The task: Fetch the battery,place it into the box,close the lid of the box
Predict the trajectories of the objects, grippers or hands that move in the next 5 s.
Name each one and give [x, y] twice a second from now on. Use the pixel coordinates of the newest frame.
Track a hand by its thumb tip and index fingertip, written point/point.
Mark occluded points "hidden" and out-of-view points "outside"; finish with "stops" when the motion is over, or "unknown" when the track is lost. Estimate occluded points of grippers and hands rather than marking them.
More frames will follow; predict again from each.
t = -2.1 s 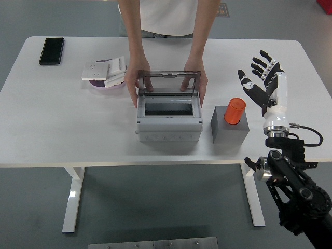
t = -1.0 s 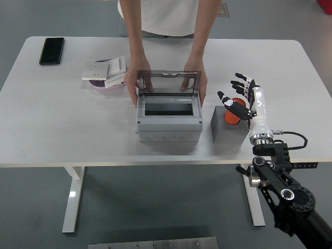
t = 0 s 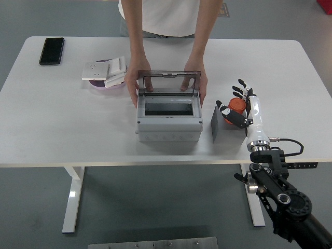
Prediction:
orange cylindrical battery: [234, 111] [234, 111] [234, 112] [234, 112] [235, 112] [236, 113] [236, 113] [236, 112] [237, 105] [236, 86] [218, 86]
robot hand: [217, 102]/[239, 80] [217, 104]/[237, 85] [222, 103]/[228, 93] [223, 103]/[228, 92] [226, 101]/[227, 96] [227, 102]/[226, 98] [227, 101]/[226, 97] [227, 100]/[226, 96] [227, 92]/[226, 88] [222, 75]/[219, 71] [202, 80]/[200, 76]

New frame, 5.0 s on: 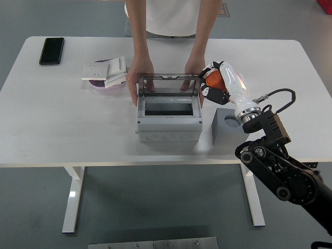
orange cylindrical battery: [218, 86] [203, 94] [187, 103] [175, 103] [172, 100] [170, 98] [165, 96] [162, 99] [164, 101] stops
robot hand: [202, 80]/[200, 76] [187, 92]/[184, 89] [171, 106]/[167, 101] [162, 111]/[157, 104] [160, 109]/[155, 103] [157, 106]/[153, 101] [152, 103]/[147, 98] [149, 107]/[145, 101] [151, 108]/[146, 103] stops

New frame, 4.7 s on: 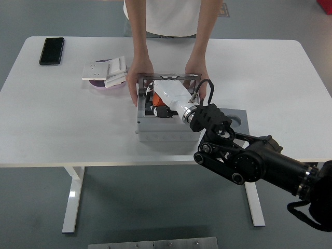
orange cylindrical battery: [165, 100] [165, 102] [165, 102] [173, 107] [175, 109] [175, 109] [165, 108] [167, 108] [167, 113] [173, 112] [174, 110]
robot hand: [151, 107]/[147, 101] [152, 109]/[148, 102] [153, 109]/[148, 102] [153, 109]/[146, 100] [152, 108]/[145, 96] [147, 99]/[141, 89] [156, 76]/[151, 65] [157, 70]/[163, 55] [150, 60]/[164, 54] [147, 75]/[161, 66] [144, 83]/[157, 74]
human hand on the right: [183, 90]/[192, 89] [183, 90]/[192, 89] [183, 90]/[192, 89] [183, 90]/[192, 89] [183, 86]/[196, 92] [199, 90]/[203, 104] [177, 114]/[194, 122] [185, 111]/[194, 118] [246, 109]/[253, 133] [206, 77]/[220, 89] [198, 81]/[210, 88]

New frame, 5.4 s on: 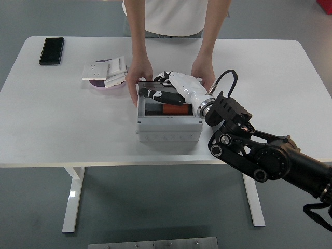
robot hand: [141, 90]/[155, 80] [139, 93]/[153, 83] [140, 96]/[155, 91] [139, 96]/[154, 91] [139, 97]/[154, 93] [140, 97]/[155, 93] [142, 94]/[157, 89] [144, 91]/[159, 86] [144, 91]/[160, 84] [144, 91]/[159, 83] [142, 94]/[157, 87]

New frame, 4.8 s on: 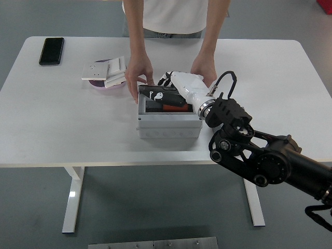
transparent hinged box lid: [169, 89] [170, 92] [170, 93] [170, 96] [170, 102] stops
robot hand: [143, 92]/[158, 85] [141, 96]/[156, 90] [142, 96]/[157, 90] [144, 99]/[159, 93] [147, 102]/[161, 96] [187, 65]/[200, 67] [252, 44]/[245, 51] [284, 43]/[272, 48] [285, 49]/[275, 51] [283, 45]/[273, 48] [283, 45]/[274, 47]

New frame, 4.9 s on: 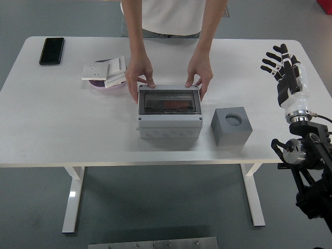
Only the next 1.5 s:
human hand on the right: [188, 86]/[196, 85] [188, 86]/[196, 85] [188, 86]/[197, 88] [187, 86]/[201, 100]

